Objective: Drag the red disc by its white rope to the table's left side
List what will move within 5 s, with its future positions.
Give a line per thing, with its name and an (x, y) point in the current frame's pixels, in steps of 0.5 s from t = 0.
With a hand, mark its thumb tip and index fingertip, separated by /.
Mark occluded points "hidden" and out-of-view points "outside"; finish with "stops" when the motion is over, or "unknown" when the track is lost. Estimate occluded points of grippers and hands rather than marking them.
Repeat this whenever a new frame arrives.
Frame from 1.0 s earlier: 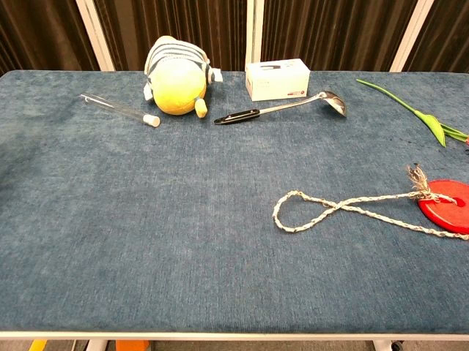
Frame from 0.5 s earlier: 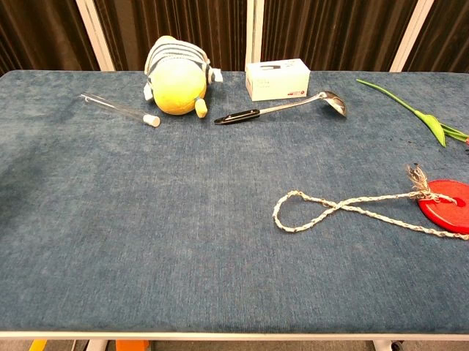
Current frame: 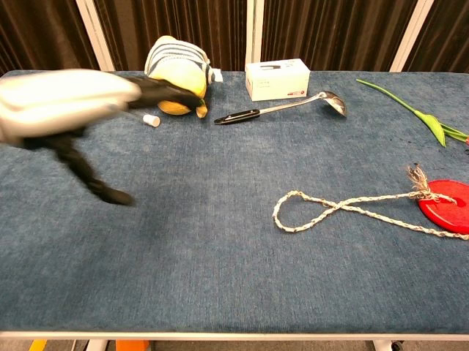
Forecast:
red disc: (456, 206) (456, 206) (456, 206) (456, 206) (456, 206) (436, 205) (364, 201) (192, 184) (62, 167) (31, 162) (26, 162)
white rope: (372, 208) (372, 208) (372, 208) (372, 208) (366, 208) (347, 204) (260, 173) (106, 154) (14, 143) (5, 139) (11, 135)
five-fingered robot hand: (133, 201)/(201, 103) (229, 250)/(316, 175) (248, 257)/(330, 205) (239, 248)/(315, 208) (229, 235)/(300, 196) (229, 220)/(278, 195) (167, 161)/(190, 127) outside outside outside outside

